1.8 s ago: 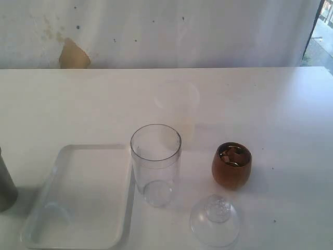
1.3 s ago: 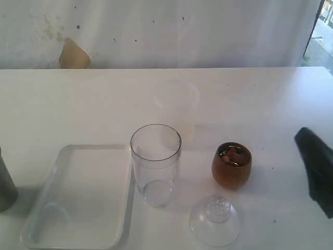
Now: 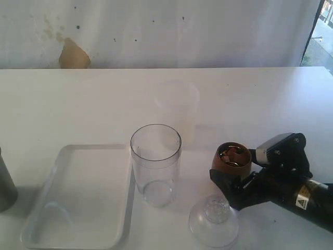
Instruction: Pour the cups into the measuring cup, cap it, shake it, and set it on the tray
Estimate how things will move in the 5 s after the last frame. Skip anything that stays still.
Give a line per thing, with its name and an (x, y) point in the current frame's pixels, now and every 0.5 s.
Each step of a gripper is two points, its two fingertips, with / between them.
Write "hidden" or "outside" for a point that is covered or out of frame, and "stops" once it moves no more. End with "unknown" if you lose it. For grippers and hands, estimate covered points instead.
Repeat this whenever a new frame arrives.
brown wooden cup: (232, 166) (232, 166) (232, 166) (232, 161) (235, 136) (238, 112) (222, 95) (186, 95) (174, 97) (174, 95) (173, 94)
brown and gold pieces: (233, 157) (233, 157) (233, 157) (233, 152) (237, 127) (241, 102) (224, 86) (183, 91) (166, 100) hidden hidden
robot's right gripper: (211, 173)/(245, 154) (207, 169)/(240, 151) (207, 170)/(239, 152) (206, 173)/(237, 156) (208, 168)/(233, 156) (216, 131)/(245, 123) (191, 105)/(226, 87) (160, 114)/(189, 88) (159, 120)/(178, 85) (160, 110)/(175, 72) (168, 118)/(175, 78)

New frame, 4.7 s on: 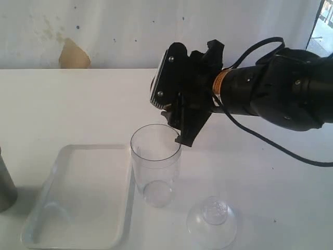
brown wooden cup: (175, 94) (172, 94) (169, 94) (165, 93) (162, 91) (157, 91) (153, 93) (154, 94) (155, 87) (164, 66) (176, 43)
brown and gold pieces: hidden hidden hidden (155, 99) (153, 98) (151, 107) (149, 145) (155, 180) (157, 187) stops
robot's right gripper: (165, 112)/(178, 75) (167, 116)/(171, 76) (170, 114)/(165, 74) (167, 108)/(155, 69) (165, 103)/(148, 67) (164, 99)/(142, 67) (161, 98)/(133, 73) (162, 96)/(132, 74) (164, 84)/(130, 69) (164, 82)/(130, 66) (147, 87)/(142, 40)

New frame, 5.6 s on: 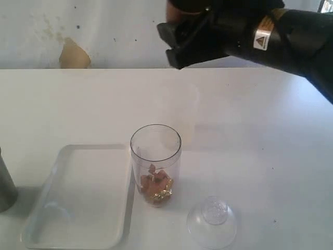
brown wooden cup: (190, 15) (276, 49) (247, 97) (243, 113) (242, 117) stops
robot's right gripper: (163, 29)/(202, 7) (247, 55)/(284, 49) (226, 99)/(254, 94) (219, 112)/(246, 107) (227, 87)/(264, 79) (275, 45)/(275, 44) (261, 96)/(261, 96) (282, 80)/(282, 80) outside outside outside

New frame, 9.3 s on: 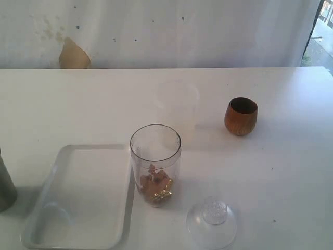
robot's left gripper: outside outside outside outside outside/(1, 183) outside/(11, 185) outside/(13, 187) outside/(11, 175) stops

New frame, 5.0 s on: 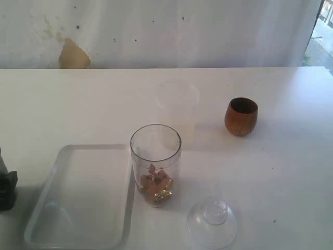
steel cup: (1, 180) (1, 180) (1, 180) (1, 179) (1, 178) (1, 178) (0, 175) (4, 156) (48, 121) (86, 103) (107, 89)
robot's left gripper: outside/(12, 176) outside/(13, 183) outside/(9, 177) outside/(11, 173) outside/(13, 176) outside/(13, 176) outside/(10, 174) outside/(21, 159) (36, 124)/(68, 128) (81, 101)/(107, 113) (105, 87)/(129, 103)

